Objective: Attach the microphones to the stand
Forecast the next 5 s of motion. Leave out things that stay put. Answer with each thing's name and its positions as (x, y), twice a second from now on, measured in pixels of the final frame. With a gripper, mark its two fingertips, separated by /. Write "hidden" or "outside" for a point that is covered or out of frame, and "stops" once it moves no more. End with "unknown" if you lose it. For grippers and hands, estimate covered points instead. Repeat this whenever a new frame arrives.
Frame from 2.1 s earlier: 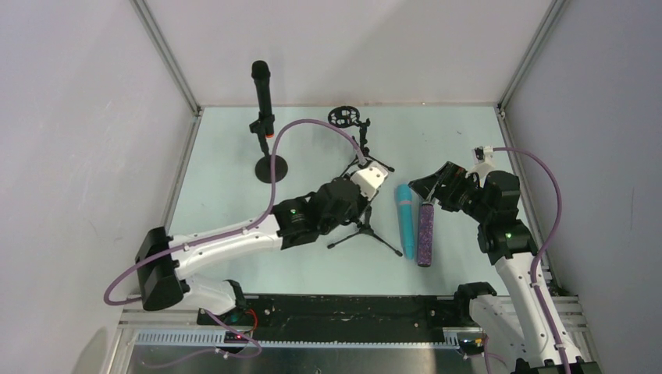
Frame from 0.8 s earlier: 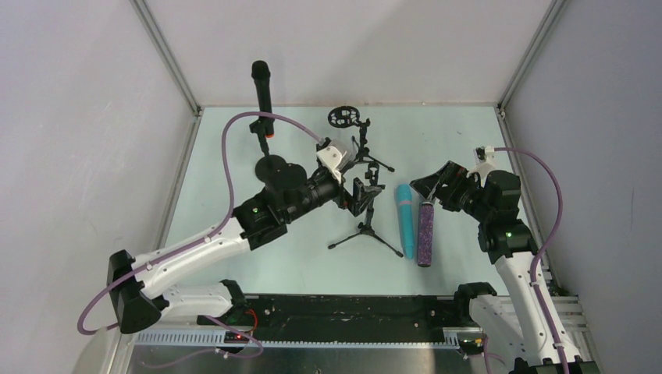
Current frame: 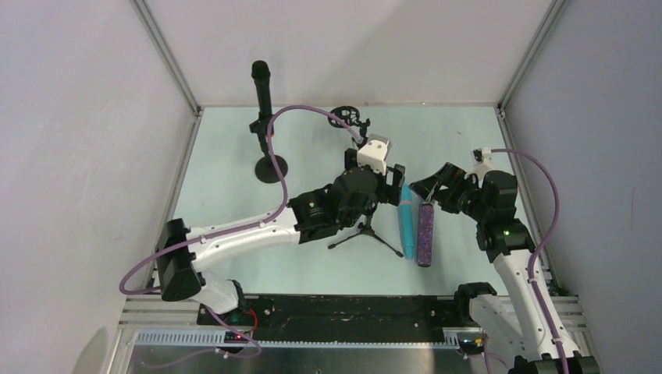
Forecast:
blue microphone: (405, 220) (405, 220) (405, 220) (405, 220) (405, 220) (405, 220) (405, 220) (404, 220) (401, 219) (400, 207) (414, 172)
robot's left gripper: (373, 167)/(403, 177) (389, 181)/(393, 182) (362, 169)/(383, 184) (322, 158)/(351, 175) (293, 140)/(326, 158) (270, 116)/(305, 123) (277, 131)/(307, 130) (285, 139)/(314, 139) (291, 141)/(319, 142) stops
robot's right gripper: (411, 184)/(431, 192) (412, 184)/(431, 192) (411, 184)/(431, 192) (411, 185)/(431, 192) (401, 195)/(426, 200) (403, 201)/(429, 205) (393, 205)/(417, 207) (389, 211)/(410, 210) (392, 212)/(402, 211) (392, 202)/(402, 201) (408, 158)/(419, 157)

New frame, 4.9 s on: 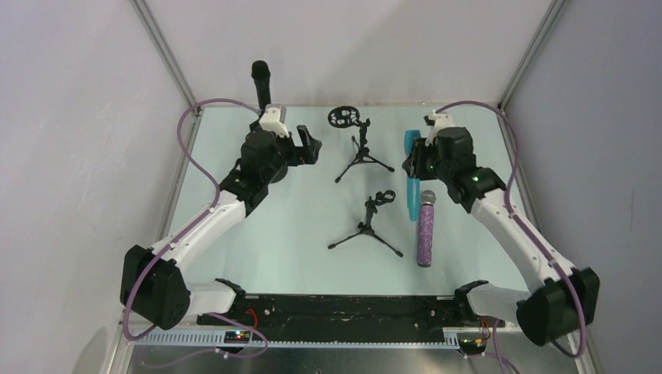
blue microphone: (413, 174) (420, 164) (417, 156) (405, 155) (399, 158) (398, 161) (398, 164) (400, 167) stops
robot's left gripper: (292, 142)/(320, 142) (294, 142)/(321, 143) (295, 142)/(322, 143) (297, 143)/(324, 144) (299, 145)/(325, 146) (301, 145)/(327, 147) (301, 145)/(327, 147) (302, 146)/(328, 148) (306, 148)/(332, 150) stops
robot's right gripper: (405, 164)/(416, 164) (416, 158)/(427, 153) (409, 153)/(419, 145) (394, 152)/(402, 144) (388, 154)/(397, 146) (388, 159)/(396, 152) (388, 162)/(397, 155) (389, 166)/(398, 158) (390, 170)/(398, 163) stops

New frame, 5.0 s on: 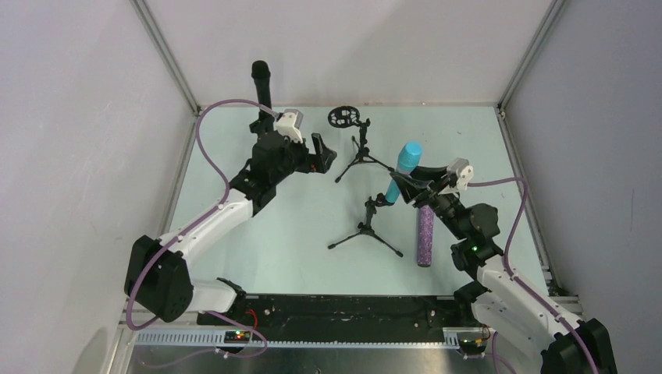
blue microphone: (403, 170) (405, 169) (405, 168) (405, 168) (405, 168) (405, 168) (408, 168) (405, 168) (396, 161) (385, 150) (370, 137)
black tripod stand with small clip: (367, 224) (367, 224) (367, 224) (367, 224) (367, 224) (367, 224) (368, 223) (364, 221) (360, 214) (356, 206) (346, 198)
robot's left gripper: (310, 150)/(335, 153) (312, 150)/(337, 155) (335, 152)/(355, 167) (364, 180)/(373, 206) (373, 189)/(381, 214) (374, 194)/(383, 217) (380, 202)/(384, 213) (379, 201)/(383, 211) (370, 193)/(375, 204) (363, 182)/(368, 193) (358, 177)/(364, 188)
robot's right gripper: (392, 171)/(401, 164) (383, 182)/(403, 164) (384, 186)/(404, 168) (387, 188)/(407, 172) (388, 188)/(408, 172) (389, 187)/(410, 171) (390, 187)/(410, 172) (390, 188)/(410, 173) (390, 190)/(411, 175) (379, 204)/(397, 186) (374, 208)/(392, 189)

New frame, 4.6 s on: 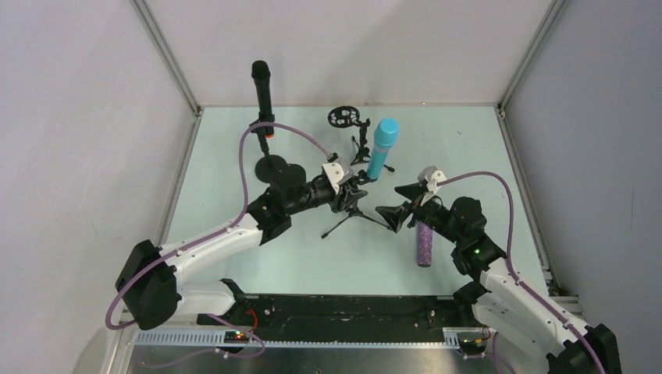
blue microphone: (382, 147) (364, 133) (347, 120) (328, 109) (305, 100) (277, 91) (259, 88) (254, 87) (250, 85) stops
black tripod stand with small clip: (355, 204) (342, 195) (329, 187) (313, 181) (292, 179) (280, 178) (273, 177) stops
robot's left gripper: (361, 180)/(367, 191) (355, 173)/(361, 184) (333, 157)/(341, 167) (314, 150)/(324, 158) (291, 143)/(302, 148) (272, 139)/(284, 141) (261, 138)/(274, 138) (256, 138)/(268, 137) (253, 139)/(268, 138) (245, 141)/(271, 138) (238, 142)/(269, 137)

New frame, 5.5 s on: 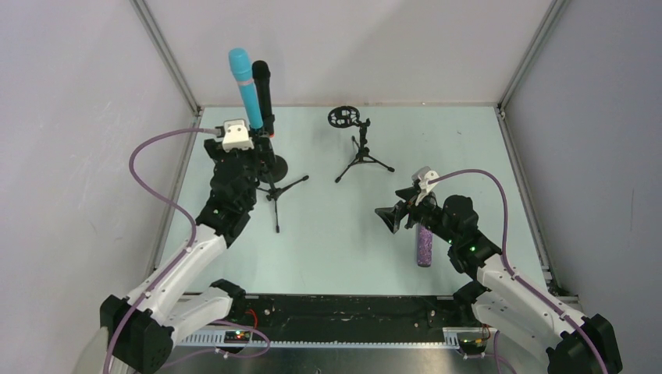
blue microphone: (245, 88) (265, 114) stops
black tripod stand with round shock mount: (359, 143) (359, 143) (359, 143) (359, 143) (359, 143) (359, 143) (359, 143) (359, 142) (359, 141) (359, 144) (359, 157)
robot's left gripper: (228, 139)/(262, 134) (229, 138)/(265, 135) (235, 135)/(271, 134) (313, 143)/(340, 164) (338, 165)/(361, 181) (336, 172)/(359, 187) (336, 173)/(359, 189) (336, 173)/(358, 189) (336, 173)/(358, 189) (334, 171)/(357, 187) (320, 156)/(346, 172)
robot's right gripper: (376, 209)/(395, 192) (375, 208)/(394, 192) (375, 209)/(394, 192) (374, 209)/(393, 192) (373, 208)/(392, 192) (370, 176)/(390, 164) (357, 149)/(378, 140) (352, 132)/(374, 125) (350, 133)/(364, 128) (354, 135)/(364, 132) (355, 149)/(365, 144)

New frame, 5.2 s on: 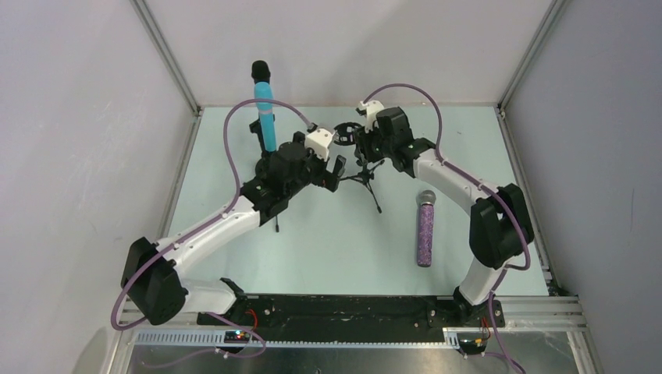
black tripod stand with round shock mount: (359, 161) (359, 175) (361, 186) (366, 197) stops
robot's right gripper: (356, 154)/(366, 149) (354, 166)/(364, 161) (362, 178)/(372, 173) (365, 190)/(376, 185) (368, 195)/(378, 190) (365, 195)/(378, 189) (363, 194)/(378, 186) (367, 179)/(383, 170) (391, 162)/(412, 158) (413, 169)/(438, 175) (409, 196)/(436, 203)

